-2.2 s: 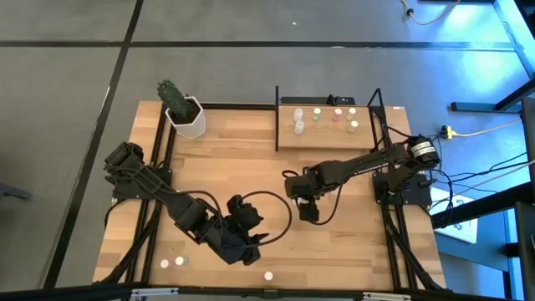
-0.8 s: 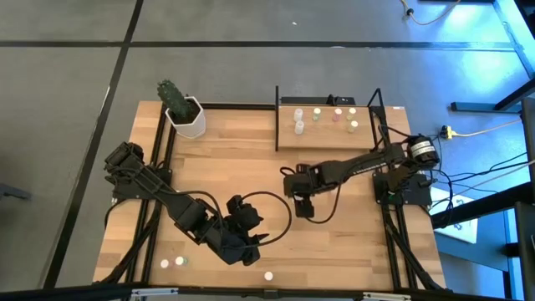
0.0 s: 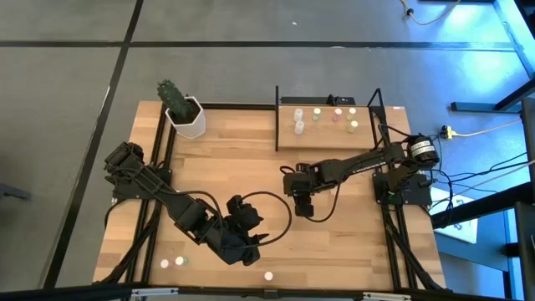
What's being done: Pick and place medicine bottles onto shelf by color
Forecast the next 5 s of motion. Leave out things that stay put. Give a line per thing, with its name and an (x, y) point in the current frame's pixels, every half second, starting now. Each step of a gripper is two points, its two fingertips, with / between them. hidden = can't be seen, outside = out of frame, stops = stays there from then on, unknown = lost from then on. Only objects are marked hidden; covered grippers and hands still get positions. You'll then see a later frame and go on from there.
robot's left gripper: (263, 220)/(268, 234) (263, 220)/(268, 234) (263, 220)/(268, 234) (263, 220)/(267, 235) (262, 220)/(267, 234) (262, 220)/(267, 234) (264, 210)/(270, 223) (268, 193)/(276, 204) (268, 180)/(278, 191) (269, 168)/(279, 176) (269, 166)/(279, 175)
robot's right gripper: (294, 199)/(294, 190) (294, 200)/(295, 187) (295, 199)/(296, 186) (295, 200)/(296, 188) (295, 197)/(296, 190) (297, 178)/(298, 171) (301, 152)/(301, 145) (301, 146)/(300, 138) stops

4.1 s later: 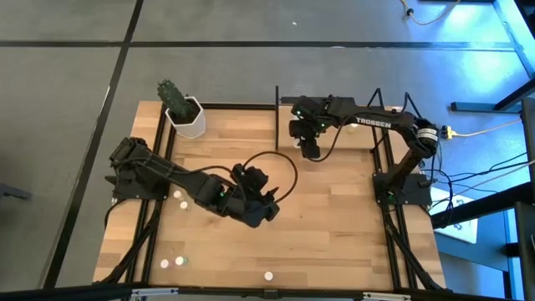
robot's left gripper: (268, 178)/(277, 188) (269, 167)/(279, 175) (269, 166)/(279, 175) (269, 166)/(279, 175) (269, 166)/(279, 175) (268, 166)/(279, 175) (268, 166)/(278, 175) (266, 166)/(277, 174) (250, 167)/(260, 177) (217, 191)/(228, 197) (198, 206)/(210, 211)
robot's right gripper: (298, 145)/(298, 137) (299, 145)/(298, 138) (300, 144)/(299, 137) (299, 143)/(297, 136) (299, 144)/(297, 134) (298, 141)/(296, 131) (299, 134)/(298, 124) (306, 127)/(307, 117) (319, 142)/(319, 130) (325, 170)/(322, 157) (326, 182)/(322, 170)

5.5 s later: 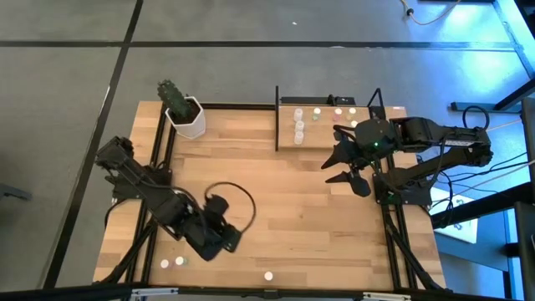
robot's left gripper: (225, 229)/(236, 235) (250, 252)/(260, 259) (256, 263)/(266, 271) (230, 239)/(238, 249) (210, 222)/(218, 234) (215, 227)/(220, 241) (217, 242)/(219, 257) stops
robot's right gripper: (326, 182)/(322, 170) (331, 189)/(324, 176) (336, 203)/(326, 191) (304, 223)/(296, 210) (281, 246)/(274, 233) (278, 250)/(271, 238) (278, 250)/(271, 237) (280, 253)/(272, 242) (284, 269)/(274, 258) (274, 269)/(265, 258) (278, 275)/(268, 265)

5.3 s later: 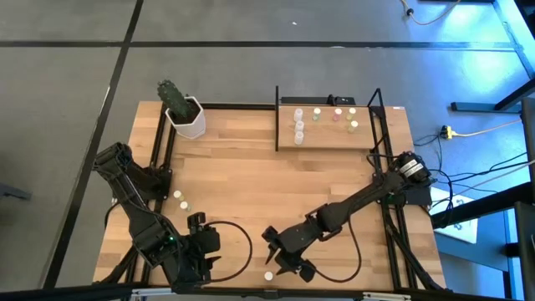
robot's right gripper: (276, 274)/(266, 264) (278, 275)/(264, 261) (276, 275)/(264, 261) (277, 281)/(265, 268) (274, 283)/(263, 270) (273, 283)/(262, 271) (272, 282)/(263, 272) (271, 281)/(265, 274) (271, 281)/(266, 276) (271, 279)/(266, 273) (271, 273)/(267, 267)

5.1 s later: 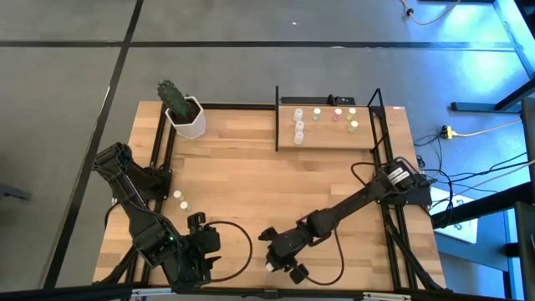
pink bottle with white cap: (270, 266) (275, 251) (288, 236) (308, 211) (315, 200) (317, 193) (319, 186) (319, 186) (319, 184) (316, 184) (312, 189)
robot's left gripper: (218, 241)/(220, 256) (218, 241)/(220, 257) (218, 241)/(220, 257) (218, 241)/(220, 257) (218, 241)/(220, 257) (219, 241)/(220, 257) (230, 224)/(237, 236) (232, 220)/(239, 232) stops
robot's right gripper: (272, 271)/(267, 264) (276, 256)/(272, 249) (289, 243)/(286, 235) (306, 216)/(306, 209) (311, 198)/(313, 191) (314, 193)/(317, 187) (313, 188)/(317, 183) (314, 190)/(318, 185) (313, 184)/(317, 179) (311, 184)/(315, 178) (306, 190)/(309, 184)

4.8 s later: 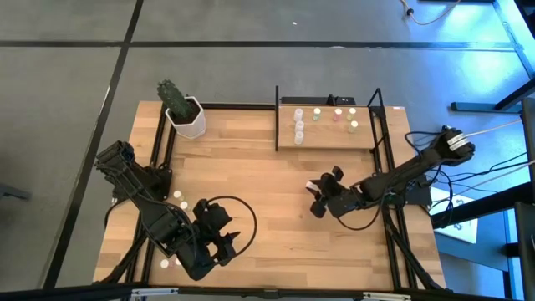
robot's left gripper: (232, 220)/(239, 232) (232, 220)/(239, 232) (232, 220)/(239, 232) (232, 220)/(239, 232) (232, 220)/(239, 232) (232, 220)/(239, 232) (230, 217)/(237, 230) (231, 213)/(238, 226) (236, 195)/(245, 207) (238, 188)/(247, 200) (238, 188)/(247, 200)
robot's right gripper: (306, 188)/(310, 182) (306, 192)/(309, 186) (305, 195)/(308, 187) (304, 197)/(309, 186) (304, 197)/(309, 186) (296, 197)/(301, 185) (304, 209)/(305, 195) (311, 201)/(311, 187) (312, 196)/(310, 182) (311, 200)/(307, 187) (311, 200)/(307, 187)

